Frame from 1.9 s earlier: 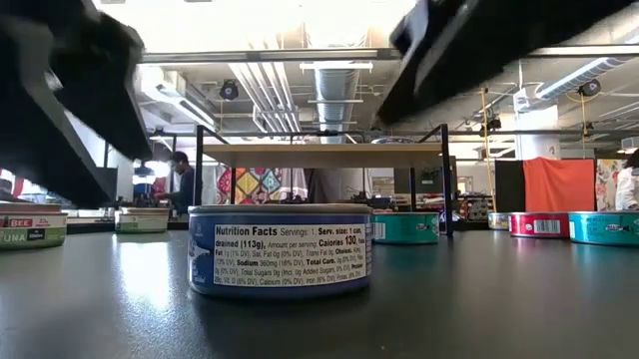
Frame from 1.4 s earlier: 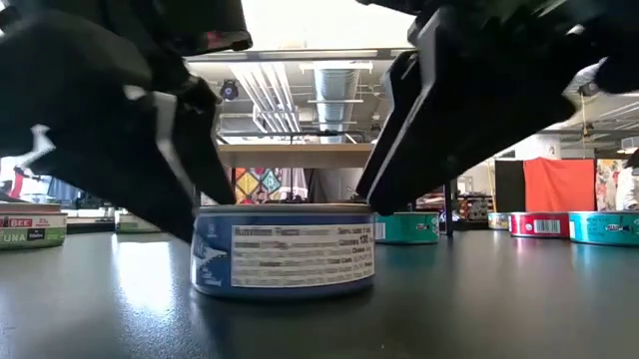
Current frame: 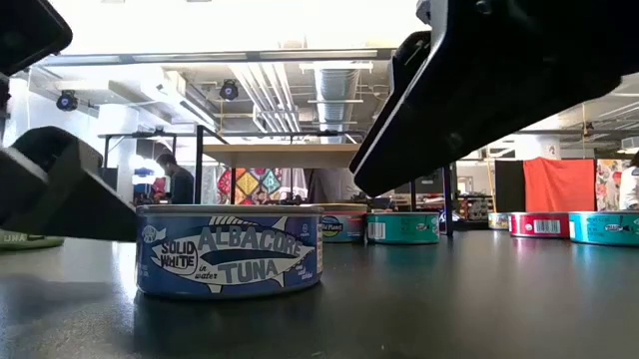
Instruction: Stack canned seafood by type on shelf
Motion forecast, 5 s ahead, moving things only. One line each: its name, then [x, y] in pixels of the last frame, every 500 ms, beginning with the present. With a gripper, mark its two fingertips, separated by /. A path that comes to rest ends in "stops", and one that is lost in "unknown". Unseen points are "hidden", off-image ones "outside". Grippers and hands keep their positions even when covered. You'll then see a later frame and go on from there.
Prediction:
blue albacore tuna can: [230, 250] [230, 250] [249, 249] [283, 247] [285, 248] [283, 249] [275, 243] [256, 246] [258, 251] [272, 255] [283, 254]
left gripper: [42, 185]/[142, 235] [120, 261]/[148, 241] [132, 275]/[172, 259] [248, 283]/[228, 253] [249, 287]/[228, 255] [214, 291]/[228, 244] [171, 281]/[226, 233] [152, 277]/[222, 229] [186, 281]/[231, 233] [231, 286]/[243, 239] [271, 284]/[251, 243]
right gripper: [367, 193]/[351, 169] [371, 203]/[354, 178] [380, 247]/[365, 207] [360, 246]/[346, 212] [363, 249]/[341, 213] [367, 251]/[346, 214] [365, 256]/[347, 218] [355, 255]/[341, 221] [360, 254]/[342, 218] [375, 253]/[347, 214] [385, 251]/[347, 208]

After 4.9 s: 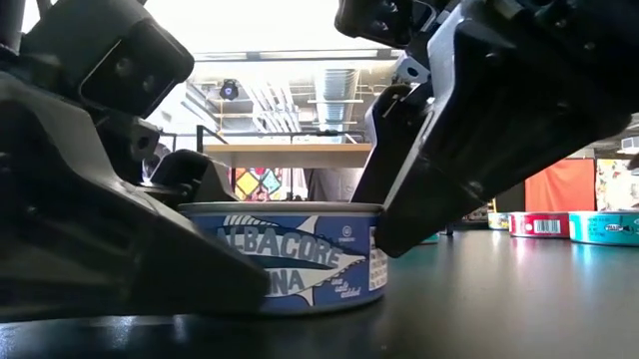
blue albacore tuna can: [283, 257] [287, 239] [236, 163] [272, 107] [340, 91] [376, 104] [388, 118] [386, 112] [395, 127] stops
left gripper: [267, 289]/[252, 244] [290, 261]/[250, 237] [234, 160]/[194, 203] [278, 101]/[245, 136] [354, 89]/[316, 108] [389, 104]/[353, 114] [400, 118]/[365, 125] [399, 112]/[365, 120] [409, 127]/[376, 133] [408, 132]/[376, 137] [405, 131]/[373, 136]
right gripper: [386, 252]/[350, 211] [377, 247]/[332, 196] [326, 120]/[310, 107] [359, 28]/[351, 24] [377, 40]/[369, 36] [387, 77]/[375, 71] [393, 97]/[379, 90] [392, 98]/[379, 93] [399, 113]/[387, 108] [399, 117]/[388, 112] [396, 117]/[386, 112]

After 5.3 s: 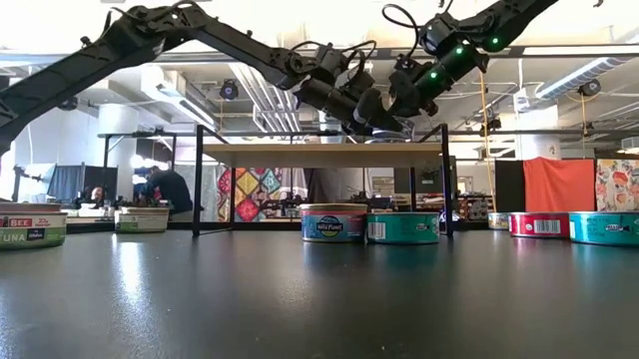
blue albacore tuna can: [392, 129] [379, 119] [377, 125] [379, 129] [379, 129] [379, 124] [380, 129] [388, 131] [391, 129] [387, 127] [384, 131]
left gripper: [403, 129]/[372, 134] [391, 117]/[360, 127] [388, 125]/[357, 135] [390, 128]/[358, 138] [390, 127]/[358, 137] [390, 123]/[359, 132] [390, 128]/[359, 136] [398, 131]/[367, 137] [403, 129]/[371, 136] [399, 127]/[367, 136] [396, 131]/[363, 141]

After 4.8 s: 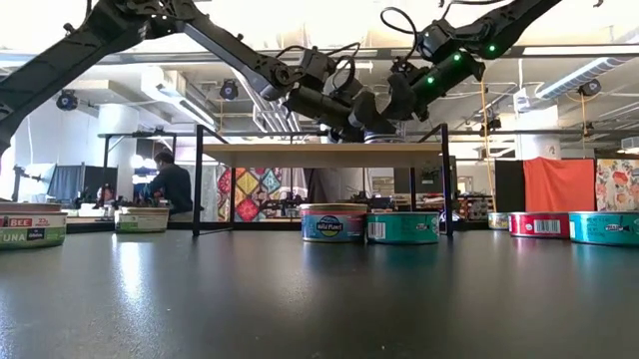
left gripper: [396, 131]/[363, 141] [394, 133]/[363, 142] [395, 134]/[363, 142] [396, 134]/[363, 142] [395, 134]/[363, 142] [390, 133]/[357, 140] [388, 131]/[356, 138] [359, 83]/[347, 95] [323, 11]/[283, 20] [290, 26]/[247, 35] [245, 23]/[226, 47]
right gripper: [388, 119]/[379, 115] [388, 121]/[379, 117] [389, 122]/[380, 118] [389, 122]/[380, 118] [389, 122]/[380, 118] [387, 121]/[378, 117] [386, 121]/[378, 117] [397, 126]/[389, 121] [394, 128]/[386, 123] [388, 126]/[381, 121] [381, 89]/[373, 86]

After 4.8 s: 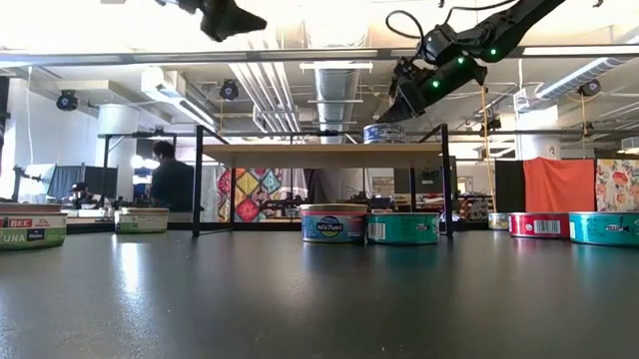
left gripper: [266, 24]/[225, 37] [214, 22]/[227, 62] [153, 21]/[195, 67] [89, 19]/[155, 66] [25, 18]/[115, 66] [44, 38]/[123, 75] [62, 58]/[131, 83] [35, 78]/[83, 83] [25, 91]/[56, 83] [89, 93]/[117, 90] [152, 95]/[178, 97]
right gripper: [382, 124]/[375, 121] [378, 38]/[369, 33] [402, 23]/[392, 17] [433, 25]/[423, 17] [463, 27]/[454, 18] [519, 30]/[511, 22] [575, 33]/[567, 26] outside outside outside [637, 130]/[637, 115]

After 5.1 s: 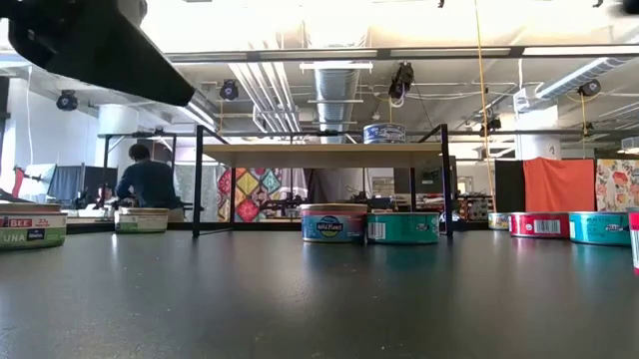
red albacore tuna can: [637, 245] [585, 249] [556, 251] [475, 253] [380, 255] [286, 256] [262, 256] [244, 255] stops
left gripper: [165, 96]/[191, 99] [165, 89]/[194, 94] [98, 107]/[188, 128] [83, 141]/[173, 160] [84, 177]/[156, 189] [85, 213]/[139, 217] [84, 258]/[168, 220] [73, 290]/[190, 220] [21, 275]/[179, 215] [23, 279]/[170, 224] [32, 284]/[163, 238]
right gripper: [637, 130]/[637, 115] [618, 136]/[552, 116] [626, 173]/[537, 109] [571, 195]/[503, 139] [499, 212]/[460, 178] [426, 228]/[416, 216] [379, 249]/[371, 233] [353, 266]/[345, 247] [411, 272]/[396, 252] [440, 269]/[421, 249] [415, 255]/[397, 237]

